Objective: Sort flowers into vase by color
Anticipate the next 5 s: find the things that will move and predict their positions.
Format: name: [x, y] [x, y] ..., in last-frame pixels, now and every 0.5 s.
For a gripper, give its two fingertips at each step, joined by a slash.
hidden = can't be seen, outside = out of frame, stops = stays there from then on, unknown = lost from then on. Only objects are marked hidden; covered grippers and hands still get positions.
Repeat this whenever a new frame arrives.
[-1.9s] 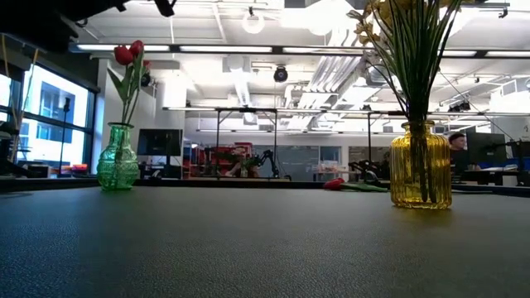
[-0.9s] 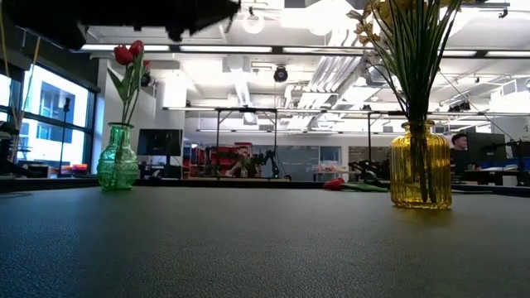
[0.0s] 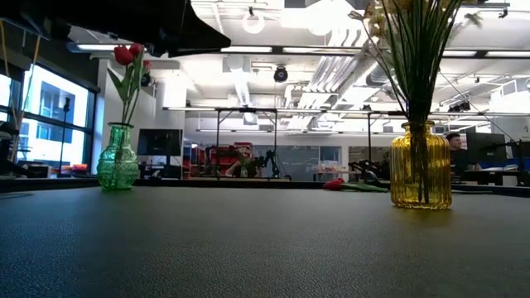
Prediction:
yellow flower bunch: [472, 15] hidden hidden hidden [458, 44] [433, 50] [413, 57] [404, 66] [402, 67] [408, 64] [415, 63]
yellow glass vase: [421, 167] [421, 167] [421, 167] [421, 167] [421, 167] [421, 167] [420, 167] [419, 167] [420, 167] [428, 167] [440, 167]
right gripper: outside outside outside outside outside [433, 14]/[433, 9] [413, 38]/[413, 32] [404, 58]/[404, 51] [403, 66]/[403, 57] [405, 58]/[412, 46] [407, 42]/[424, 30]

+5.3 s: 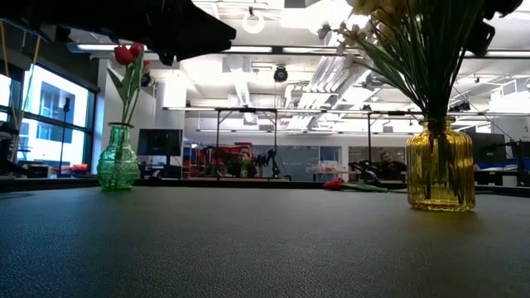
left gripper: [235, 36]/[235, 31] [235, 38]/[235, 33] [235, 42]/[235, 37] [234, 45]/[234, 40] [234, 45]/[234, 40] [234, 47]/[234, 42] [234, 47]/[234, 42] [263, 37]/[264, 31] [304, 4]/[303, 0] [299, 15]/[299, 10] [286, 41]/[287, 35]
right gripper: [410, 37]/[426, 25] outside [422, 21]/[435, 10] [410, 35]/[422, 23] [418, 29]/[431, 17] [431, 12]/[441, 4] outside outside outside outside [393, 17]/[406, 17]

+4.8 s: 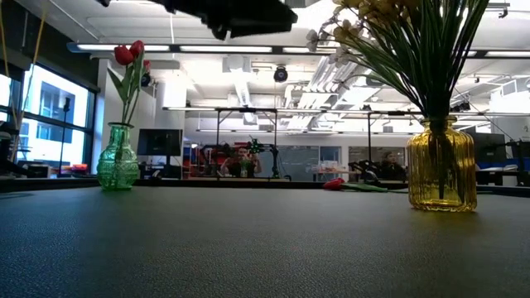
red tulip: [354, 185] [354, 185] [354, 185] [354, 185] [354, 185] [356, 185] [358, 185] [361, 185] [358, 103] [358, 56] [319, 35]
left gripper: [296, 22]/[296, 16] [264, 50]/[266, 44] [228, 65]/[230, 60] [226, 69]/[225, 45] [225, 74]/[220, 30] [221, 76]/[214, 21] [215, 73]/[207, 23] [210, 70]/[200, 24] [163, 89]/[144, 8] [198, 56]/[161, 0] [222, 30]/[199, 0]
right gripper: outside [385, 53]/[398, 53] [371, 114]/[384, 114] [369, 142]/[382, 142] [367, 169]/[379, 170] [366, 185]/[377, 187] [367, 185]/[375, 187] [369, 185]/[373, 186] [351, 107]/[356, 108] [351, 50]/[356, 51] [320, 17]/[325, 18]

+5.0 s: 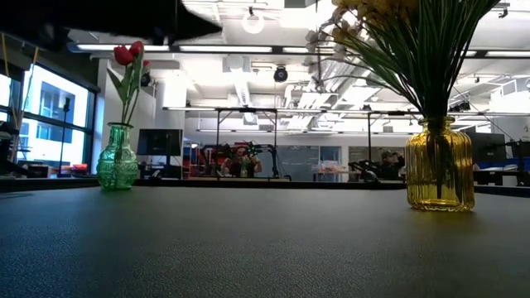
red tulip: [319, 35] [306, 36] [294, 37] [289, 37] [291, 37] [264, 19] [195, 16] [130, 33] [135, 51] [135, 68] [135, 83]
left gripper: [222, 30]/[199, 0] [243, 20]/[226, 0] [265, 10]/[254, 0] [281, 3]/[275, 0] [286, 1]/[284, 0] [268, 5]/[265, 2] [205, 14]/[201, 10] [138, 24]/[133, 21] [141, 37]/[137, 33] [142, 50]/[141, 35] [139, 59]/[142, 21]
right gripper: [320, 17]/[325, 18] [314, 16]/[319, 18] [307, 16]/[312, 18] [303, 18]/[308, 21] [302, 20]/[307, 22] [303, 17]/[308, 20] outside outside outside outside outside

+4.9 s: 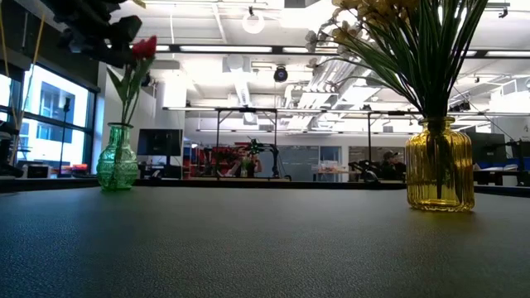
left gripper: [138, 62]/[141, 22] [140, 45]/[146, 15] [142, 28]/[151, 8] [147, 13]/[157, 1] [158, 6]/[164, 1] [160, 19]/[168, 5] [165, 20]/[172, 5] [166, 21]/[173, 5] [166, 20]/[173, 4] [165, 16]/[170, 2] [162, 10]/[163, 1]
right gripper: outside outside outside outside outside [437, 17]/[441, 4] [431, 39]/[435, 22] [431, 47]/[435, 31] [429, 59]/[433, 44] [426, 70]/[429, 58] [424, 78]/[426, 69]

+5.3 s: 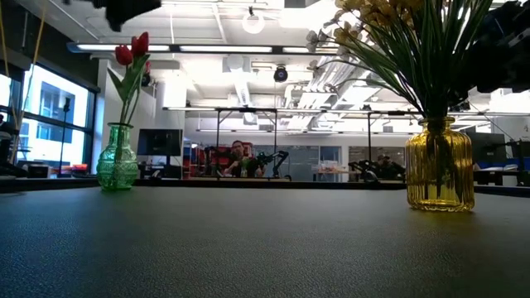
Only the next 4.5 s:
left gripper: [161, 6]/[159, 0] [136, 13]/[131, 3] [134, 34]/[132, 27] [133, 47]/[132, 42] [138, 67]/[137, 62] [140, 76]/[139, 71] stops

